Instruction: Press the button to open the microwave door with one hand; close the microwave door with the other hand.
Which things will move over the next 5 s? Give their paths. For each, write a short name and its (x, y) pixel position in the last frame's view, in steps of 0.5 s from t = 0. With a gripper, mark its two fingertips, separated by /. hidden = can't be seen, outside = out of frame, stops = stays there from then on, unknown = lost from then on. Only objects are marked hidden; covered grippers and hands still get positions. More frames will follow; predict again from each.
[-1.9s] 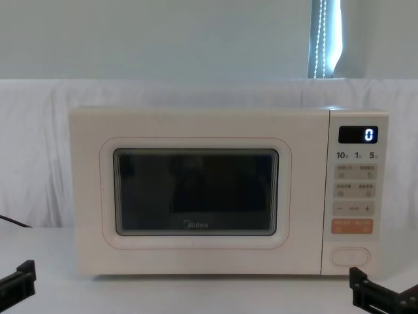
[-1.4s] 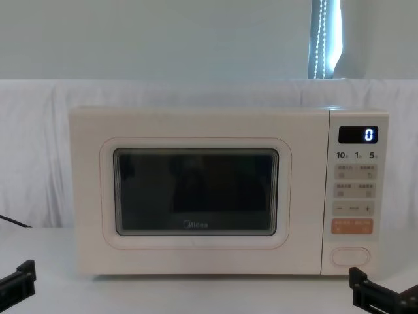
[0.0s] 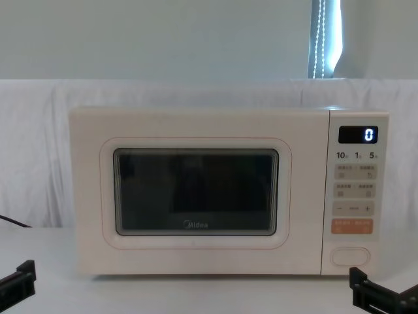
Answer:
right gripper: (355, 275)/(417, 261) (355, 275)/(417, 261) (355, 275)/(417, 261) (355, 275)/(417, 261) (359, 273)/(416, 262) (371, 271)/(409, 264) (384, 270)/(401, 267) (392, 270)/(396, 269) (391, 270)/(395, 269) (386, 266)/(390, 265) (377, 259)/(381, 259)

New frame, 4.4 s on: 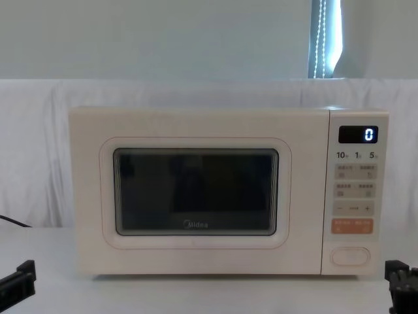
cream microwave door with dark window: (199, 192) (199, 192) (199, 192) (199, 192) (199, 192) (199, 192) (200, 193) (201, 196) (202, 200) (190, 206) (153, 218)
right gripper: (390, 268)/(394, 268) (378, 260)/(382, 260) (373, 257)/(377, 257) (363, 255)/(366, 255) (359, 256)/(362, 256) (356, 255)/(359, 255) (354, 254)/(357, 254) (351, 254)/(354, 254) (348, 253)/(351, 253) (347, 253)/(351, 253) (351, 254)/(354, 254)

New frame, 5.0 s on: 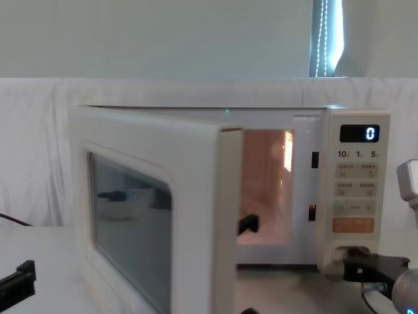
cream microwave door with dark window: (151, 219) (138, 220) stops
left gripper: (29, 268)/(0, 263) (29, 268)/(0, 263) (29, 268)/(0, 263) (29, 268)/(0, 263) (29, 268)/(0, 263) (29, 268)/(0, 263) (29, 268)/(0, 263) (29, 268)/(0, 263) (29, 268)/(0, 263) (27, 268)/(0, 263) (17, 268)/(0, 264)
right gripper: (351, 254)/(354, 254) (352, 259)/(355, 259) (357, 258)/(361, 258) (375, 262)/(379, 262) (396, 268)/(400, 268) (413, 266)/(417, 266) (413, 266)/(417, 266) (397, 265)/(417, 266) (384, 265)/(417, 267) stops

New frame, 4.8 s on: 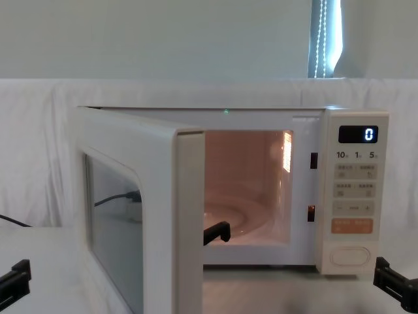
cream microwave door with dark window: (136, 220) (136, 220) (136, 220) (136, 220) (136, 220) (138, 220) (150, 219) (163, 219) (187, 214) (198, 208) (201, 203)
left gripper: (24, 268)/(0, 263) (7, 268)/(0, 266) outside (5, 243)/(1, 243) (22, 205)/(18, 205) (53, 155)/(49, 155) (92, 149)/(88, 149) (131, 144)/(127, 144) (160, 140)/(156, 140) (180, 139)/(176, 139) (193, 135)/(189, 135)

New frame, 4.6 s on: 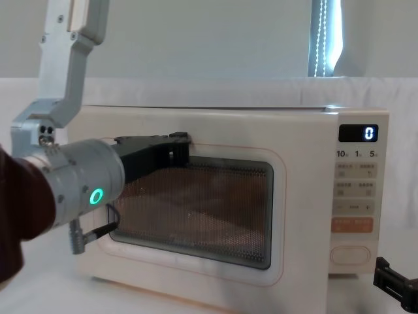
cream microwave door with dark window: (200, 207) (201, 203) (203, 199) (203, 196) (202, 194) (203, 193) (204, 193) (205, 192) (203, 191) stops
left gripper: (184, 139)/(180, 139) (195, 134)/(191, 134) (206, 129)/(203, 129) (208, 127)/(205, 127) (205, 127)/(201, 127) (204, 127)/(200, 127) (207, 127)/(203, 127) (209, 127)/(206, 127) (212, 127)/(208, 127) (212, 130)/(208, 130) (199, 142)/(196, 142)

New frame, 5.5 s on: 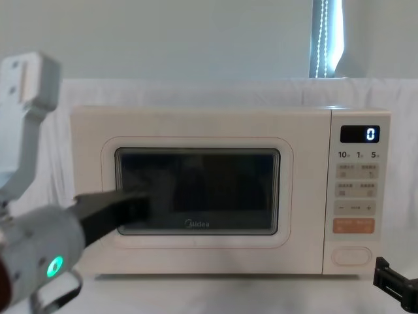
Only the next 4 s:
left gripper: (141, 198)/(137, 198) (95, 239)/(91, 239) (79, 252)/(75, 252) (73, 257)/(70, 257) (74, 257)/(70, 257) (74, 258)/(71, 258) (90, 255)/(63, 258) (102, 254)/(52, 259) (108, 253)/(46, 260)

